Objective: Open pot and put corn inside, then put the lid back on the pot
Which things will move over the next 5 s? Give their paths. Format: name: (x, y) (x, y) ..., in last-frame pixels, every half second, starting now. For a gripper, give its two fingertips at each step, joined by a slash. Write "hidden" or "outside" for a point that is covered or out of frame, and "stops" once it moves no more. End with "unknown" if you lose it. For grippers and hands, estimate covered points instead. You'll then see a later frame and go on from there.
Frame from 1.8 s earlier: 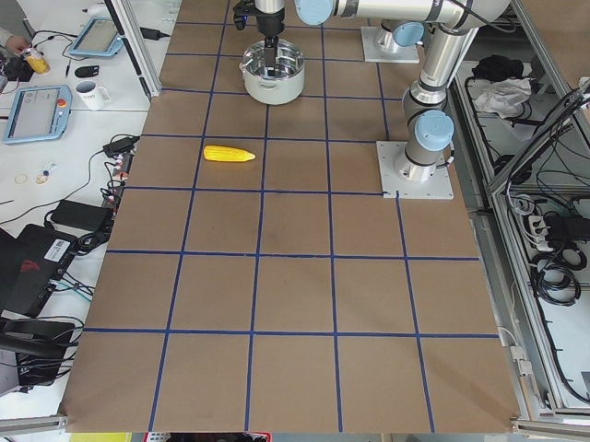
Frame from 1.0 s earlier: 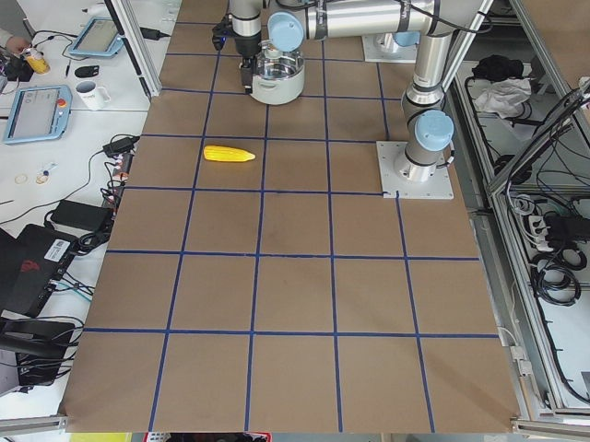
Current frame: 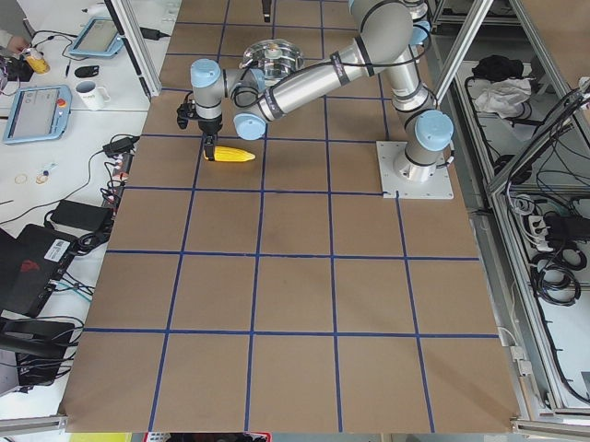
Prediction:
yellow corn cob: (228, 154) (228, 154) (228, 153) (227, 153) (225, 147) (227, 136) (232, 132) (237, 117) (241, 100) (250, 80) (270, 58)
robot's left gripper: (212, 160)/(215, 141) (216, 159)/(219, 141) (219, 159)/(223, 141) (220, 158)/(223, 147) (218, 152)/(219, 145) (218, 140)/(219, 134) (225, 135)/(226, 129) (226, 124)/(227, 118) (229, 112)/(230, 107) (241, 82)/(243, 77) (265, 59)/(266, 53)
robot's right gripper: (269, 22)/(270, 8) (265, 33)/(266, 19) (264, 51)/(265, 36) (261, 55)/(262, 41) (265, 58)/(267, 44) (275, 57)/(276, 44) (274, 55)/(275, 46) (274, 55)/(275, 47) (274, 38)/(275, 30) (284, 3)/outside outside

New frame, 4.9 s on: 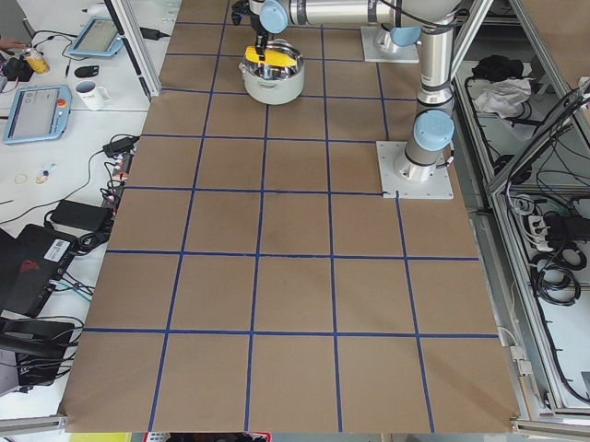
yellow corn cob: (270, 57) (271, 61) (273, 64) (273, 67) (272, 71) stops
robot's left gripper: (260, 62)/(261, 56) (274, 60)/(275, 55) (269, 67)/(269, 62) (267, 71)/(268, 65) (267, 64)/(269, 49) (269, 48)/(271, 31) (250, 55)/(251, 35) (255, 53)/(257, 32) (254, 62)/(256, 44) (263, 70)/(265, 52) (266, 72)/(268, 54)
robot's right gripper: outside outside outside outside outside outside outside outside outside (275, 35)/(275, 28) (275, 48)/(276, 41)

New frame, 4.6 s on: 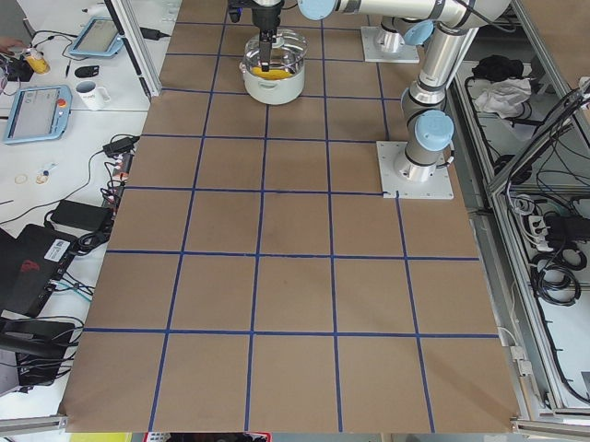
glass pot lid: (277, 47) (276, 50) (275, 54) (274, 56) stops
robot's right gripper: (275, 41)/(275, 34) (276, 50)/(276, 42) (275, 52)/(275, 44) (275, 53)/(275, 45) (272, 54)/(272, 47) (270, 54)/(270, 47) (270, 51)/(271, 38) (284, 15)/(284, 2) outside outside outside

